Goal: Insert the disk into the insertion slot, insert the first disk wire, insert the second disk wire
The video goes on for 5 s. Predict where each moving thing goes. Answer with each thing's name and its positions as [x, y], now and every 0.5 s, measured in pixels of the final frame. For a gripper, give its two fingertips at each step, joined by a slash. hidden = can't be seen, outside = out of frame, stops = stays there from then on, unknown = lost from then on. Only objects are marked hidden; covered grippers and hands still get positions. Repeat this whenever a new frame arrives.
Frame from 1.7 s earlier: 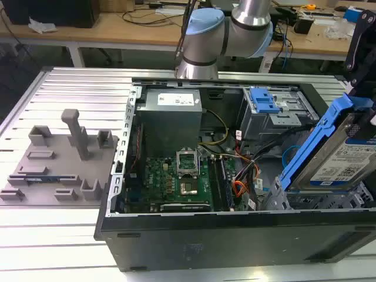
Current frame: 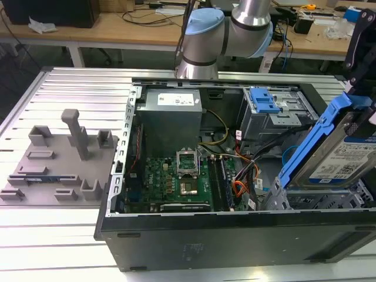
gripper: [344, 117]/[357, 135] [343, 115]/[355, 132] [343, 115]/[356, 132] [346, 115]/[358, 132] [348, 115]/[360, 132] [348, 115]/[361, 132] [348, 115]/[361, 132] [348, 115]/[361, 132] [349, 113]/[361, 130] [349, 111]/[361, 128] [347, 109]/[359, 125]

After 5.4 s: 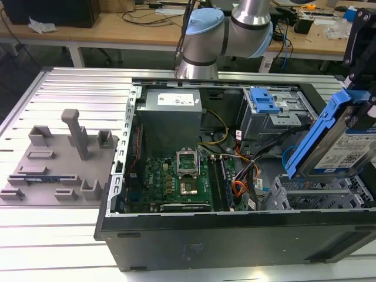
hard disk in blue caddy: [346, 138] [345, 140] [344, 141] [343, 143] [342, 144] [342, 146] [341, 147] [340, 148] [339, 150] [336, 153] [335, 155]
gripper: [346, 110]/[358, 126] [345, 112]/[357, 128] [344, 115]/[356, 131] [343, 116]/[355, 132] [342, 117]/[354, 133] [341, 119]/[353, 135] [340, 121]/[352, 136] [339, 122]/[350, 137] [338, 124]/[349, 140] [336, 127]/[347, 143] [334, 130]/[345, 145]

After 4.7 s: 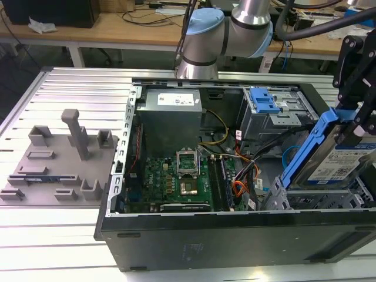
hard disk in blue caddy: [336, 153] [334, 157] [330, 161] [326, 167] [301, 207] stops
gripper: [336, 128]/[346, 144] [333, 131]/[344, 147] [330, 136]/[339, 152] [325, 143]/[334, 158] [321, 139]/[336, 166] [320, 137]/[338, 168] [320, 137]/[338, 168] [320, 137]/[338, 168] [320, 137]/[337, 167] [312, 125]/[328, 151] [305, 114]/[320, 136]

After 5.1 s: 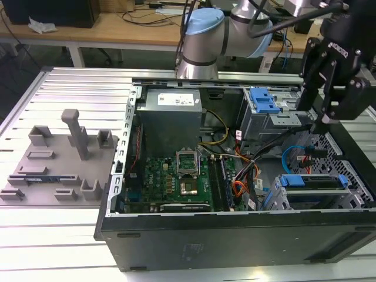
gripper: [303, 110]/[317, 132] [308, 117]/[325, 137] [313, 123]/[333, 142] [315, 126]/[334, 145] [314, 129]/[333, 149] [323, 134]/[344, 153] [326, 135]/[348, 152] [321, 133]/[341, 149] [321, 135]/[334, 146] [319, 136]/[332, 147] [322, 139]/[334, 150]

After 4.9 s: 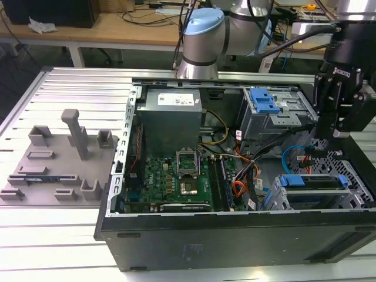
gripper: [320, 139]/[332, 150] [323, 141]/[335, 152] [319, 143]/[330, 154] [317, 143]/[328, 154] [316, 145]/[326, 155] [316, 145]/[326, 155] [315, 147]/[326, 158] [315, 147]/[325, 157] [315, 148]/[323, 156] stops

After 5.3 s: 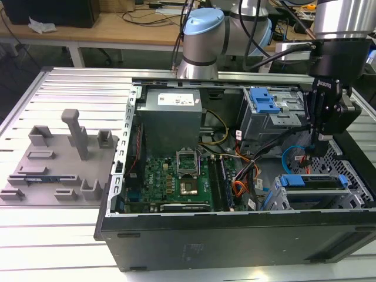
red-orange disk wire with black connector: [311, 155] [311, 155] [311, 155] [311, 155] [312, 155] [312, 156] [313, 157] [314, 159] stops
gripper: [317, 150]/[320, 153] [317, 151]/[319, 152] [320, 151]/[322, 152] [320, 150]/[322, 152] [322, 152]/[324, 154] [321, 153]/[323, 155] [320, 156]/[322, 158] [326, 159]/[328, 161] [326, 160]/[328, 162] [324, 156]/[326, 158] [325, 157]/[327, 159]

